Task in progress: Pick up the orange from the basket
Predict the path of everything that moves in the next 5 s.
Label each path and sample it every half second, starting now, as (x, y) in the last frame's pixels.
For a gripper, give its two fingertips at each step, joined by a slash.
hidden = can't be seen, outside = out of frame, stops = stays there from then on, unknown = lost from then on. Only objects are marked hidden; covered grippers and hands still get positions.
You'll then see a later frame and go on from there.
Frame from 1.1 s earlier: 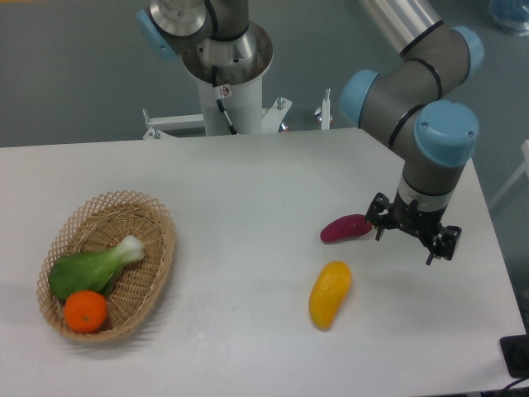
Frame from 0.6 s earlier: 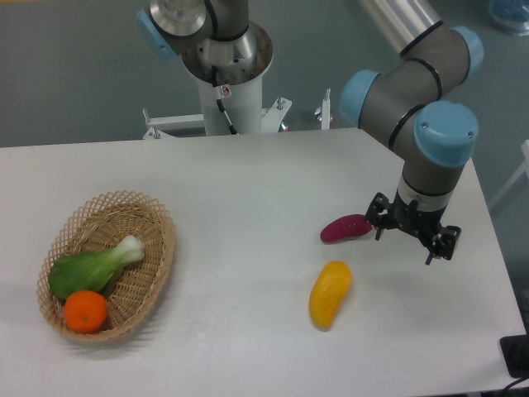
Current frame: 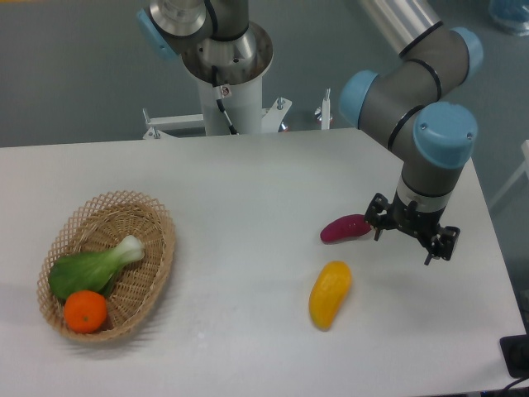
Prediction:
orange: (85, 312) (85, 312) (85, 312) (85, 312) (85, 312) (85, 312) (85, 312) (83, 312) (81, 313) (80, 309) (127, 302)
gripper: (426, 260)/(379, 237) (411, 266)/(364, 247) (356, 295)/(307, 283) (262, 313)/(213, 300) (163, 312)/(112, 302) (111, 311)/(61, 302) (107, 313)/(58, 304) (109, 313)/(62, 304) (102, 314)/(72, 308) (90, 308)/(61, 302) (140, 302)/(111, 298)

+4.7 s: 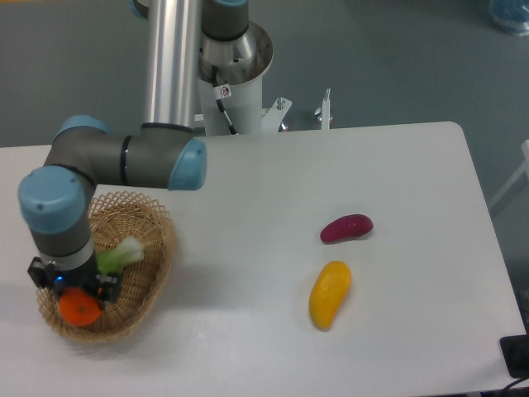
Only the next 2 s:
orange: (79, 305) (150, 301) (233, 297) (279, 285) (305, 279)
gripper: (93, 306)/(64, 300) (171, 300)/(142, 295) (243, 297)/(213, 293) (303, 282)/(273, 278) (327, 280)/(297, 273)

